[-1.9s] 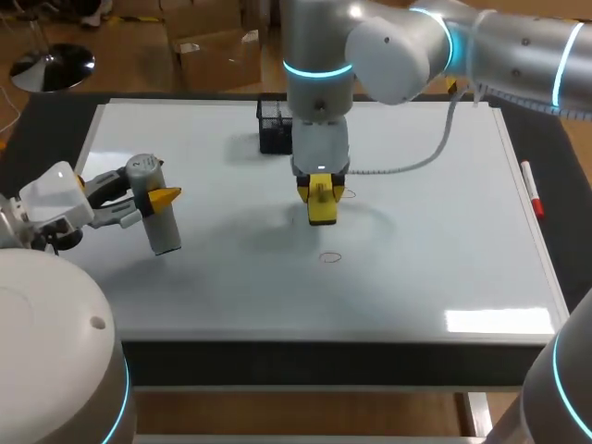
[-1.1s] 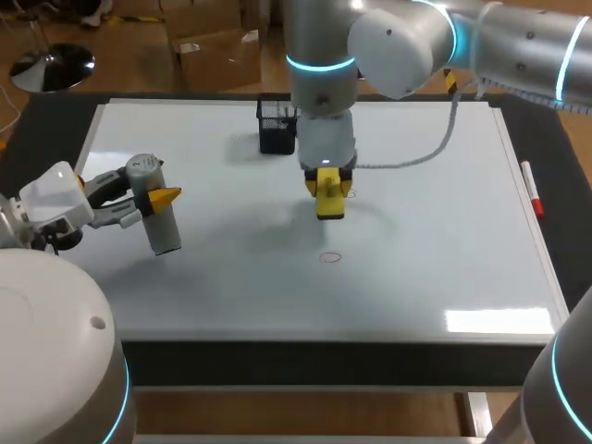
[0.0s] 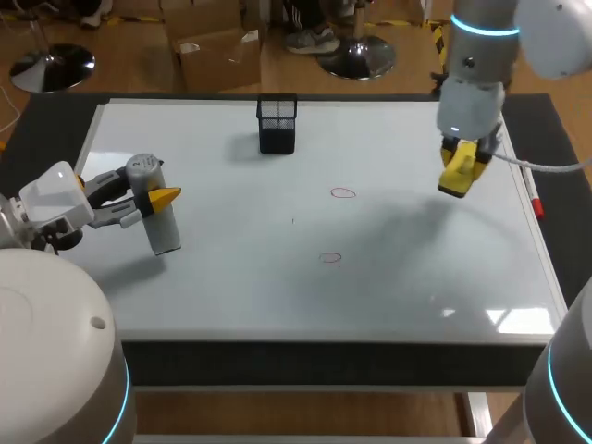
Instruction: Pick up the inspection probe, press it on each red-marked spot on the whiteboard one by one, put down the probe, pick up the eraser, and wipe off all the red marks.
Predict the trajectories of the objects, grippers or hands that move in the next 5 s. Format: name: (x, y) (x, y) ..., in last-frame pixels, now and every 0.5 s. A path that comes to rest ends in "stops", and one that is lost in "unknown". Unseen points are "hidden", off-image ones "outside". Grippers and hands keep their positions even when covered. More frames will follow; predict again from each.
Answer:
grey inspection probe: (154, 204) (154, 204) (154, 204) (180, 197) (238, 170) (293, 156) (327, 153) (347, 150) (345, 152) stops
yellow whiteboard eraser: (461, 169) (479, 176) stops
robot's left gripper: (161, 176) (161, 176) (161, 176) (186, 170) (246, 144) (307, 132) (351, 128) (363, 128) (360, 129) (359, 134) (359, 134)
robot's right gripper: (462, 169) (483, 175) stops

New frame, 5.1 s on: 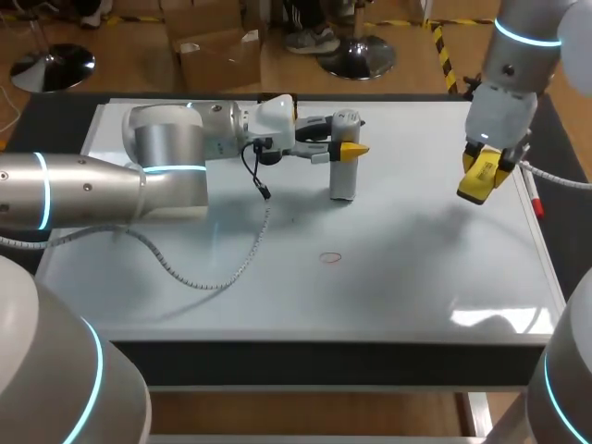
grey inspection probe: (344, 155) (344, 155) (345, 131) (343, 100) (344, 74) (346, 63) (346, 61) hidden hidden hidden hidden
yellow whiteboard eraser: (480, 176) (480, 176) (480, 176) (480, 176) (480, 176) (480, 176) (480, 176) (446, 176) (390, 178) (340, 178) (326, 181)
robot's left gripper: (359, 134) (358, 134) (362, 108) (358, 74) (358, 47) (363, 35) stops
robot's right gripper: (484, 176) (484, 176) (484, 176) (484, 176) (484, 176) (484, 176) (484, 176) (466, 175) (386, 173) (339, 176) (327, 179)

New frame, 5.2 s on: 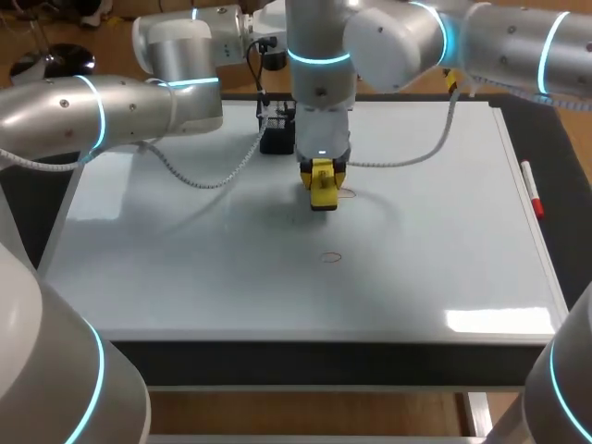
yellow whiteboard eraser: (324, 184) (323, 188) (325, 192) (339, 193) (357, 195) (382, 192) (414, 179) (450, 175) (468, 181) stops
robot's right gripper: (324, 184) (323, 188) (325, 192) (337, 193) (361, 196) (375, 193) (408, 170) (453, 173) (472, 179) stops

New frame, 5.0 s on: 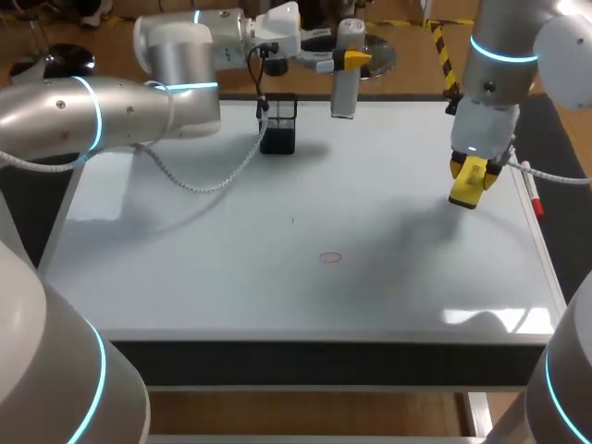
grey inspection probe: (347, 69) (350, 92) (341, 125) (331, 161) (332, 187) (334, 203) (333, 209) (332, 216) stops
robot's left gripper: (362, 45) (366, 70) (358, 100) (344, 136) (349, 165) (351, 185) (350, 190) (350, 196) stops

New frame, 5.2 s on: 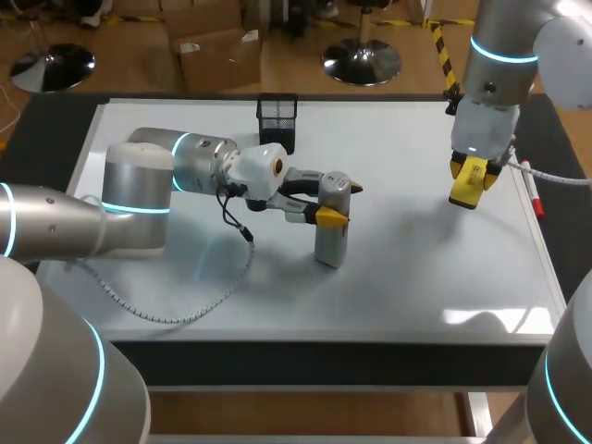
grey inspection probe: (332, 219) (324, 212) (309, 198) (281, 179) (250, 166) (222, 157) (203, 153) stops
yellow whiteboard eraser: (470, 181) (470, 181) (470, 181) (470, 181) (470, 181) (470, 181) (470, 181) (470, 181) (441, 198) (393, 230) (363, 241)
robot's left gripper: (349, 201) (346, 202) (327, 179) (293, 160) (262, 148) (232, 138) (212, 132) stops
robot's right gripper: (473, 179) (473, 179) (473, 179) (473, 180) (473, 180) (473, 180) (473, 180) (473, 180) (444, 195) (396, 229) (349, 240)

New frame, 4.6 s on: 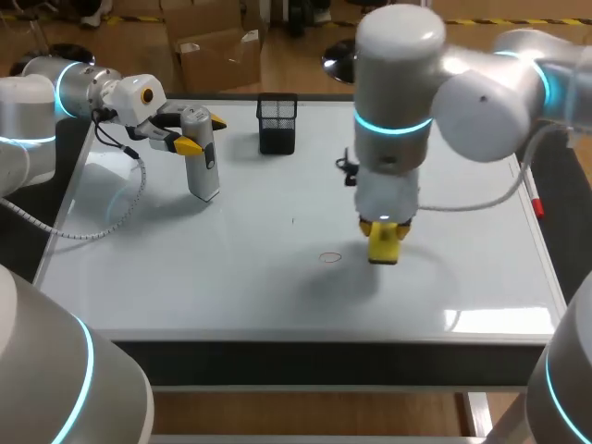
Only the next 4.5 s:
yellow whiteboard eraser: (384, 237) (357, 242) (330, 247) (322, 250) (342, 249) (361, 245) (374, 238) (378, 223) (378, 198) (371, 169)
robot's right gripper: (386, 233) (339, 240) (316, 243) (319, 248) (340, 248) (364, 248) (378, 232) (379, 231) (381, 203) (374, 167)

